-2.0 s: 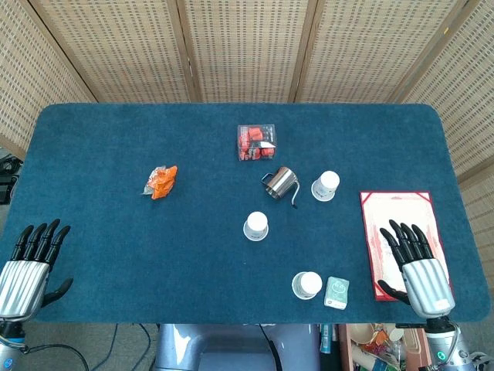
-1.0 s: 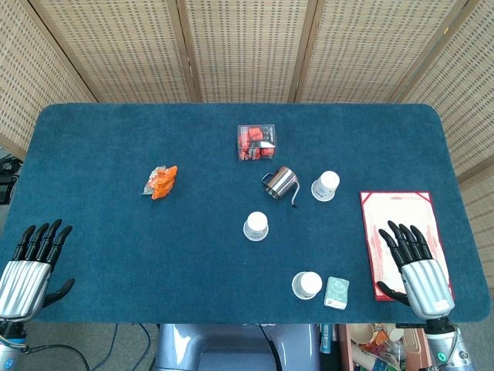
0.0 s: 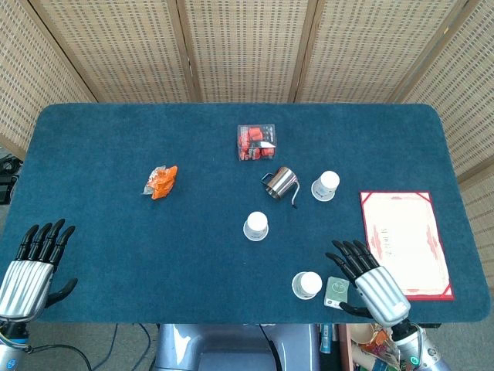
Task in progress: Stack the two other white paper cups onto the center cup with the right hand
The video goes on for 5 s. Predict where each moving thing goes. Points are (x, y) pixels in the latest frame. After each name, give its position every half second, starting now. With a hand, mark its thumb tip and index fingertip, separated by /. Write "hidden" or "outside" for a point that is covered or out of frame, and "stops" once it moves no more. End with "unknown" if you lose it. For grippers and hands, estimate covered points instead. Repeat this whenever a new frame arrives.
white paper cup: (306, 285) (306, 285) (306, 285) (306, 285) (306, 285) (306, 285) (305, 278) (303, 264) (283, 250) (269, 233) (261, 226)
right robot hand: (340, 304)/(326, 254) (329, 301)/(314, 257) (324, 302)/(307, 262) (321, 301)/(305, 264) (315, 300)/(298, 264) (310, 297)/(299, 268) (310, 290)/(301, 265) (308, 278)/(300, 253) (289, 264)/(280, 239) (274, 247)/(266, 222) (266, 238)/(257, 215)

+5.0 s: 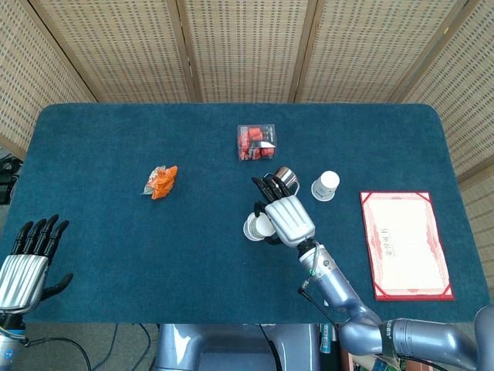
white paper cup: (325, 186) (325, 186) (325, 186) (325, 186) (325, 186) (325, 186) (325, 186) (325, 186) (325, 186) (323, 182) (312, 187)
left robot hand: (72, 274)/(68, 221) (71, 273)/(67, 220) (72, 273)/(68, 221) (73, 273)/(70, 221) (74, 273)/(71, 221) (75, 273)/(73, 221) (76, 273)/(74, 221) (77, 274)/(76, 222) (78, 274)/(77, 223) stops
right robot hand: (266, 238)/(257, 215) (259, 234)/(250, 211) (261, 233)/(246, 201) (287, 209)/(275, 173) (318, 190)/(311, 154) (324, 190)/(318, 156) (327, 192)/(321, 159) (330, 194)/(324, 165) (329, 195)/(325, 171) (327, 191)/(324, 168) (318, 199)/(313, 174)

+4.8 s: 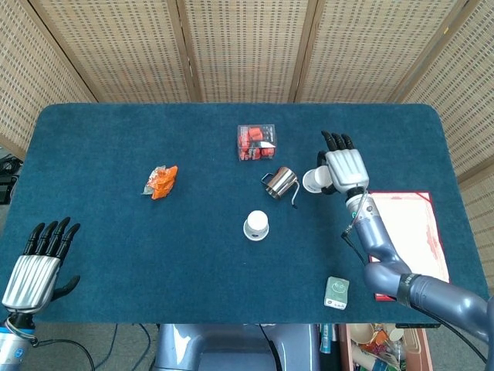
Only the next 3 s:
white paper cup: (318, 179) (303, 199) (283, 225) (270, 224) (260, 223) (256, 221) (256, 221)
right robot hand: (323, 189)/(319, 165) (311, 214)/(305, 186) (290, 239)/(281, 212) (277, 237)/(268, 212) (267, 234)/(258, 211) (263, 231)/(251, 204) (262, 230)/(245, 197)

